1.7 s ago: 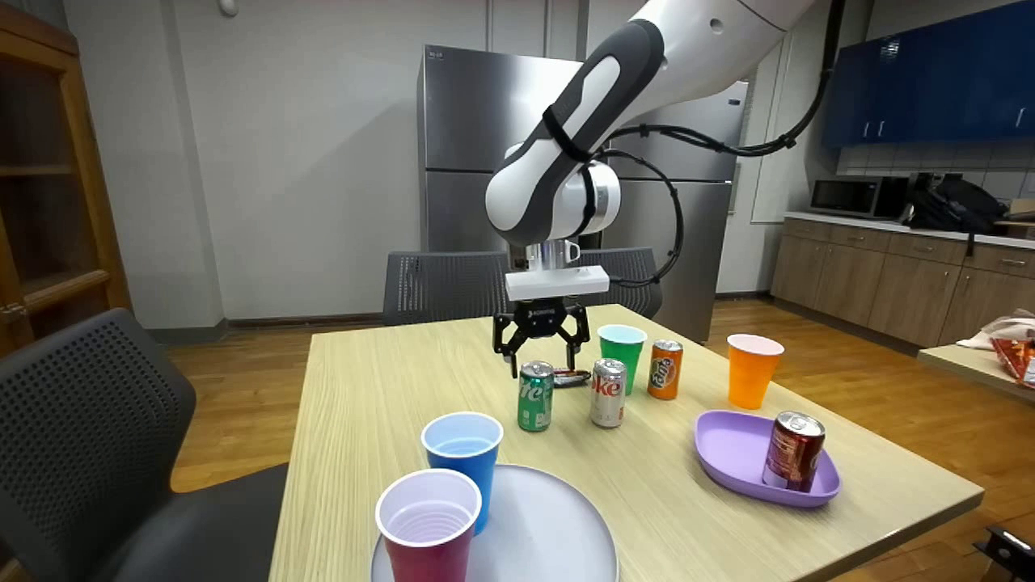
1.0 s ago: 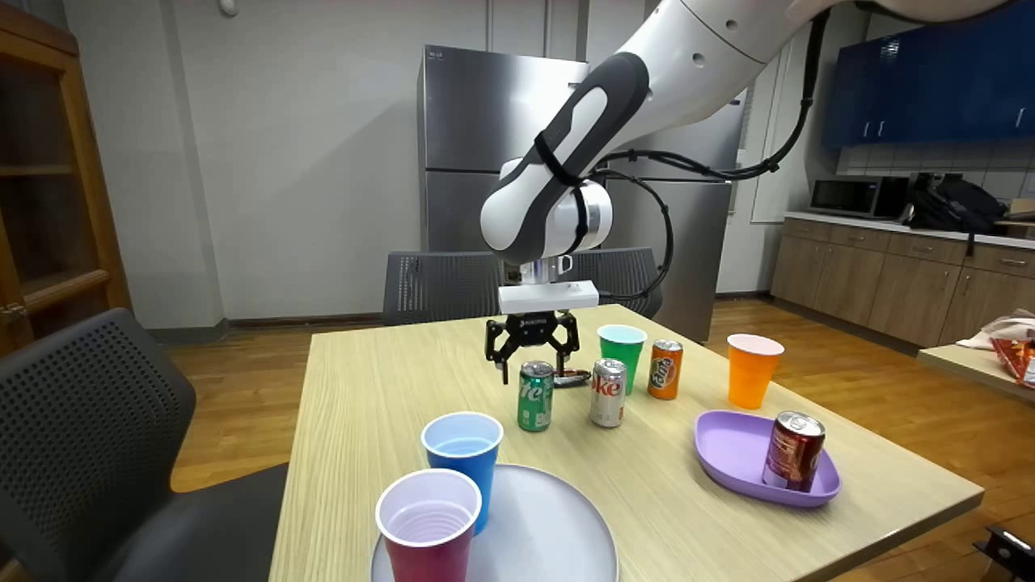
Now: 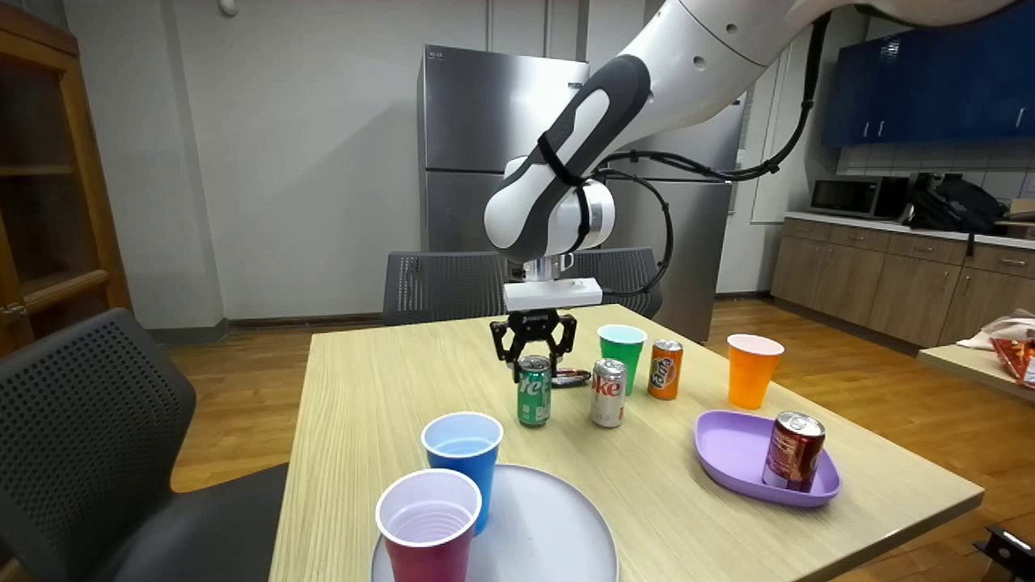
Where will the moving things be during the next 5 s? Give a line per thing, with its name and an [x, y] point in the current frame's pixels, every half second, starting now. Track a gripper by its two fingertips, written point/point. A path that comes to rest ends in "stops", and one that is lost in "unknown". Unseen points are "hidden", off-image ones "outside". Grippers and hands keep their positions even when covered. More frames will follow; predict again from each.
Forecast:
green Sprite can: [534, 391] [538, 372] [543, 352] [569, 354] [618, 367] [656, 374] [689, 379] [721, 384] [742, 394] [763, 404] [771, 414]
gripper: [551, 376]/[518, 381] [555, 350]/[524, 354] [559, 334]/[526, 339] [585, 338]/[551, 344] [634, 348]/[601, 355] [675, 360]/[643, 367] [705, 366]/[673, 372] [739, 366]/[705, 372] [776, 368]/[740, 374] [789, 381]/[752, 388] [791, 402]/[753, 407]

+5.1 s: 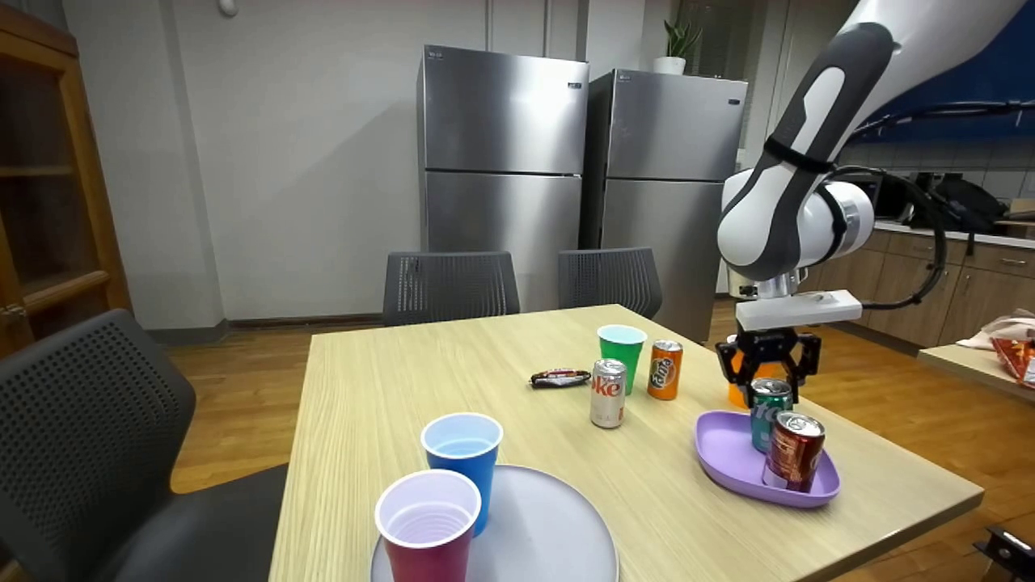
gripper: [791, 401]/[753, 406] [796, 386]/[739, 394] [778, 360]/[724, 366] [759, 342]/[708, 346] [752, 326]/[703, 329] [736, 322]/[689, 326] [744, 332]/[697, 335] [757, 348]/[708, 350] [753, 357]/[718, 358] [737, 357]/[732, 357] [733, 357]/[730, 357]

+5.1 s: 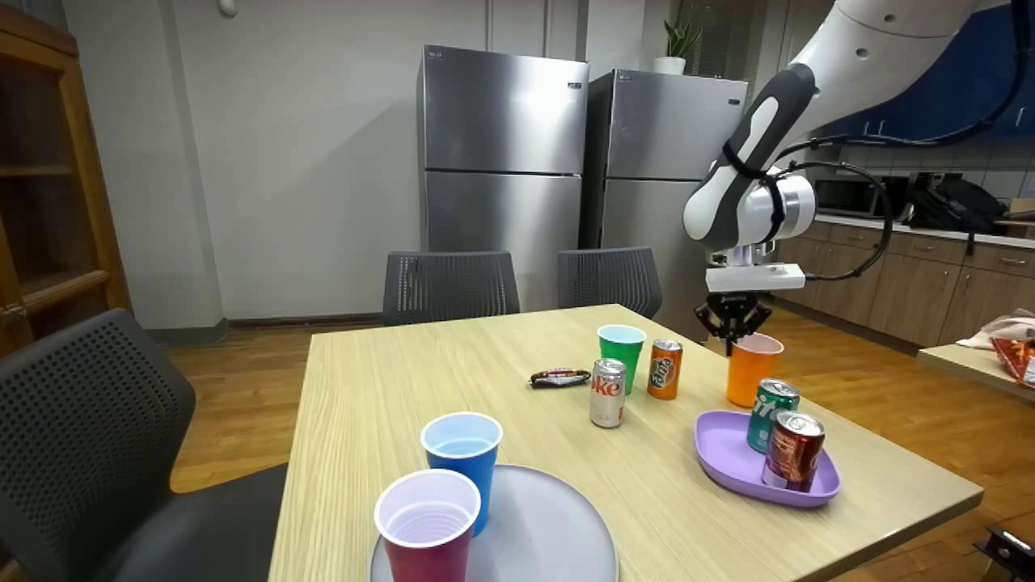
orange plastic cup: [750, 369] [759, 334] [739, 299] [706, 306] [674, 312] [642, 327] [611, 356] [594, 394] [573, 431] [557, 454] [547, 470]
gripper: [733, 356]/[730, 356] [739, 320]/[737, 321] [720, 286]/[718, 286] [682, 266]/[680, 267] [651, 276]/[648, 277] [618, 306]/[616, 307] [584, 332]/[582, 333] [567, 373]/[564, 374] [547, 412]/[545, 414] [523, 444]/[520, 446] [516, 457]/[513, 459]

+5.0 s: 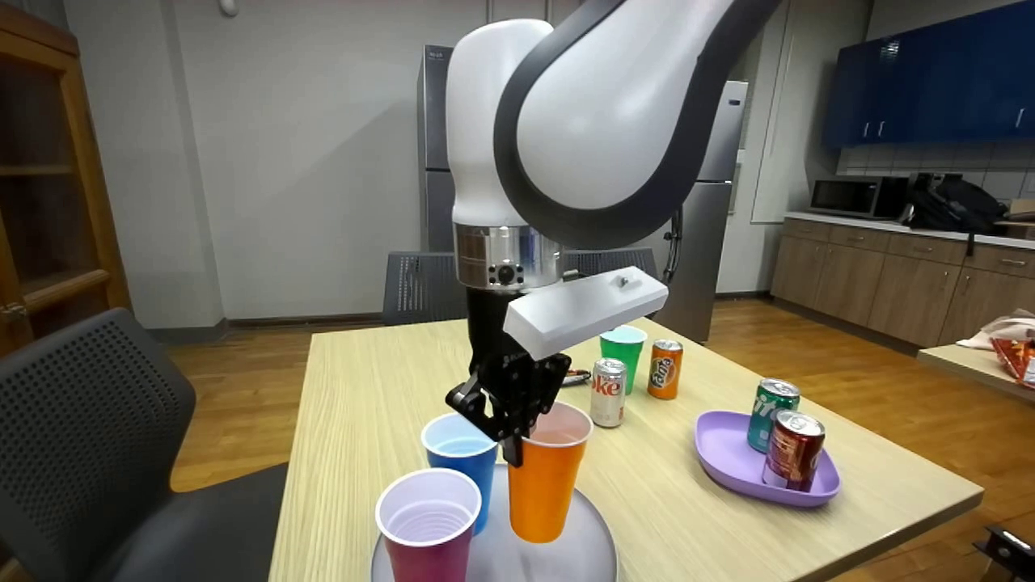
orange plastic cup: [547, 470] [551, 483] [556, 499] [561, 517] [565, 530] [569, 540] stops
gripper: [516, 457]/[513, 459] [522, 473]/[520, 475] [527, 492]/[524, 495] [528, 513]/[525, 516] [531, 524]/[528, 527] [536, 533]/[533, 536] [537, 531]/[532, 535] [554, 511]/[512, 550] [554, 462]/[486, 516] [573, 394]/[509, 430] [612, 349]/[554, 371]

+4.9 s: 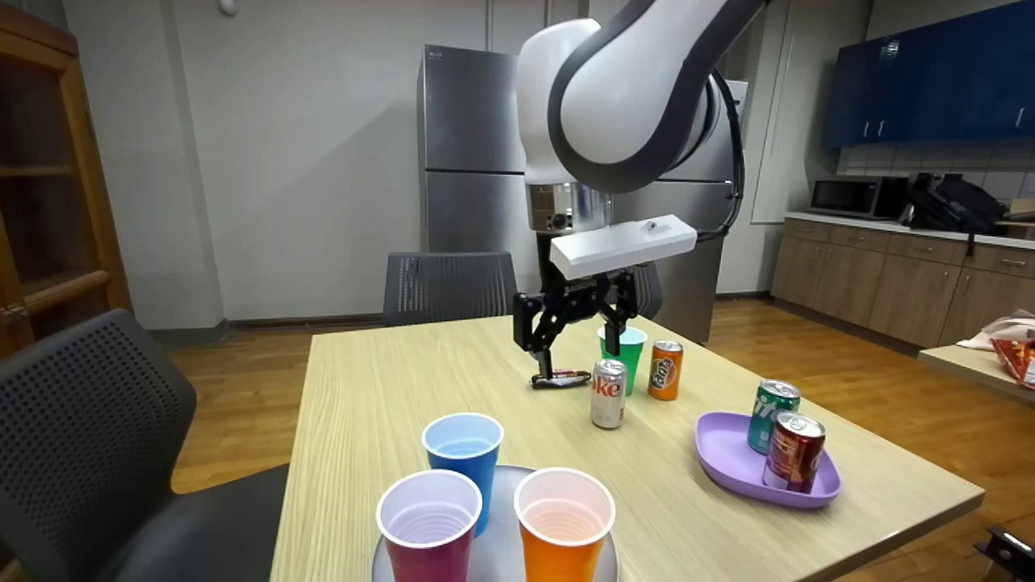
gripper: [607, 352]/[548, 375] [633, 342]/[579, 361] [637, 349]/[585, 362] [629, 354]/[579, 362] [626, 358]/[578, 364] [626, 357]/[577, 363] [630, 358]/[581, 364] [628, 366]/[579, 371] [626, 373]/[578, 379] [626, 373]/[578, 379] [626, 380]/[584, 386]

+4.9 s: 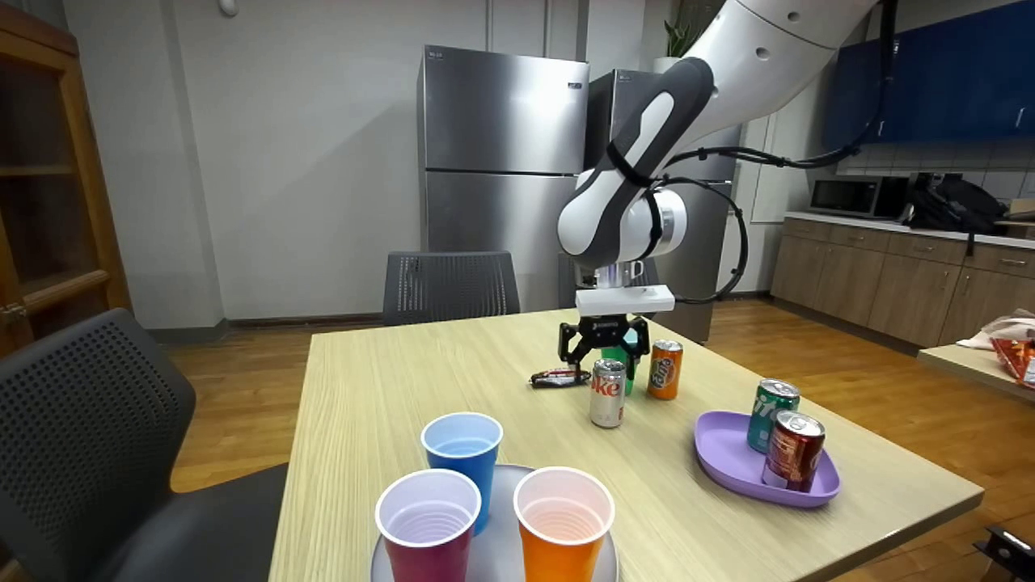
silver Diet Coke can: [608, 393] [606, 393] [612, 389] [630, 381] [663, 385] [691, 395] [712, 406] [723, 417] [733, 424] [742, 429] [740, 434]
gripper: [628, 378]/[580, 384] [622, 383]/[589, 387] [625, 381]/[593, 386] [646, 369]/[615, 375] [679, 371]/[649, 378] [707, 378]/[680, 386] [727, 391]/[701, 401] [738, 400]/[712, 411] [750, 404]/[725, 416] [756, 407]/[733, 421] [753, 414]/[730, 428]

